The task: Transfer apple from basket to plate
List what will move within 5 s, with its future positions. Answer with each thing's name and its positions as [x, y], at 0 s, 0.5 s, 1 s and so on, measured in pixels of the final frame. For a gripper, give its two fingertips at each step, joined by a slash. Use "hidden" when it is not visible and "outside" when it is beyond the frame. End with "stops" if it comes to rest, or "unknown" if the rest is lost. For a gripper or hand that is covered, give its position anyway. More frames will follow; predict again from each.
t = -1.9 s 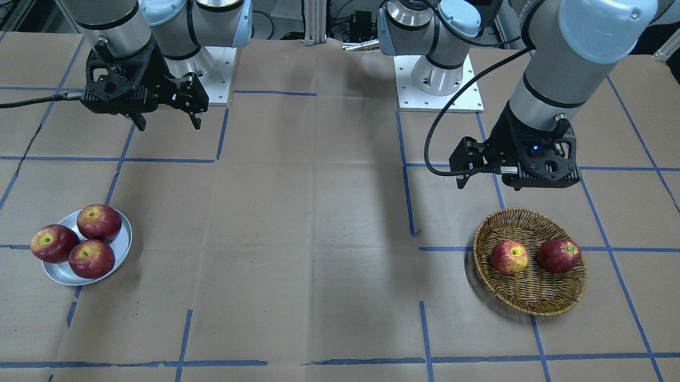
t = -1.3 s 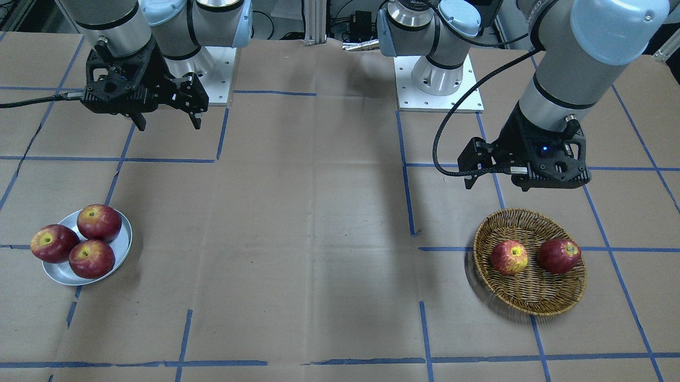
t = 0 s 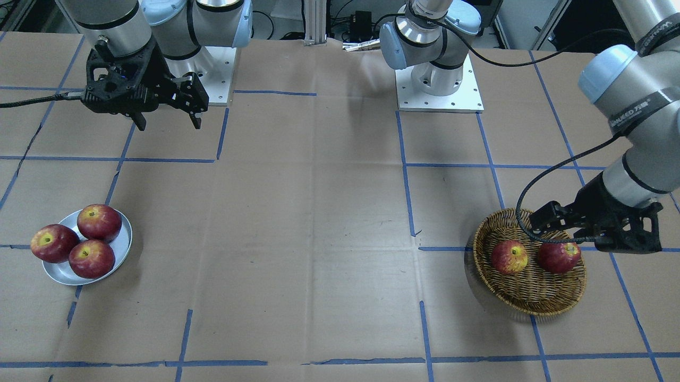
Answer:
red-yellow apple: [510, 257] [510, 257] [510, 257] [476, 248] [429, 235] [382, 223] [342, 233] [309, 246] stops
robot's left gripper: [572, 239]/[530, 236] [540, 253]/[503, 249] [522, 253]/[489, 250] [519, 258]/[498, 256] [512, 250]/[489, 246] [404, 224]/[382, 218] [330, 226]/[310, 218] [319, 245]/[300, 238] [320, 247]/[299, 238] [346, 241]/[307, 227] [442, 195]/[394, 183]

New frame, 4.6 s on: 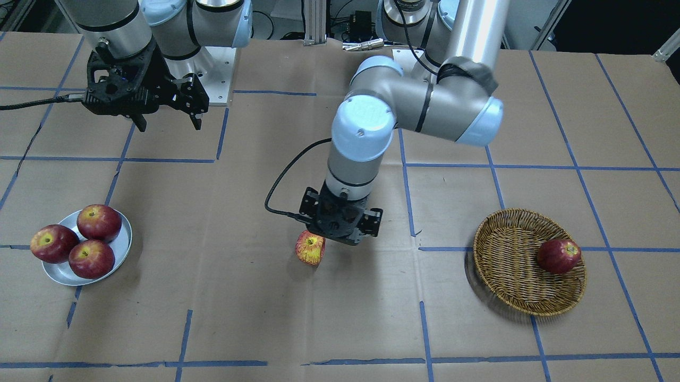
red-yellow apple: [310, 247] [310, 247] [310, 247] [310, 247] [310, 247] [310, 247] [310, 247] hidden hidden hidden [221, 235]
robot's left gripper: [358, 237]/[317, 224] [453, 186]/[404, 174] [479, 154]/[430, 144] [490, 132]/[439, 124] [497, 126]/[445, 120] [502, 124]/[450, 118] [502, 121]/[450, 115] [505, 114]/[452, 109] stops
robot's right gripper: [198, 126]/[147, 128] [198, 127]/[147, 128] [234, 155]/[182, 155] [307, 202]/[259, 202] [332, 230]/[289, 231] [327, 243]/[287, 244] [327, 244]/[288, 246] [328, 246]/[294, 249] [323, 248]/[300, 249] [313, 243]/[289, 244] [215, 234]/[187, 234]

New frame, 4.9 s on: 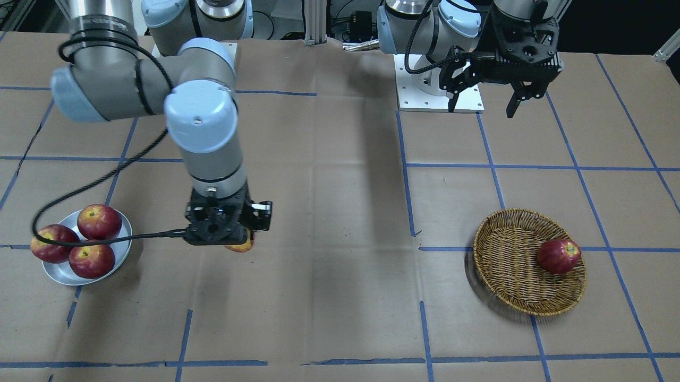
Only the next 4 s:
red-yellow apple: [239, 236] [176, 232] [112, 228] [58, 225] [64, 229] stops
robot's right gripper: [251, 236]/[224, 236] [126, 226]/[97, 227] [66, 224]/[37, 227] [77, 227]/[50, 231] [81, 231]/[52, 235] [76, 224]/[27, 230] [79, 195]/[23, 201] [153, 149]/[97, 153] [186, 140]/[131, 144]

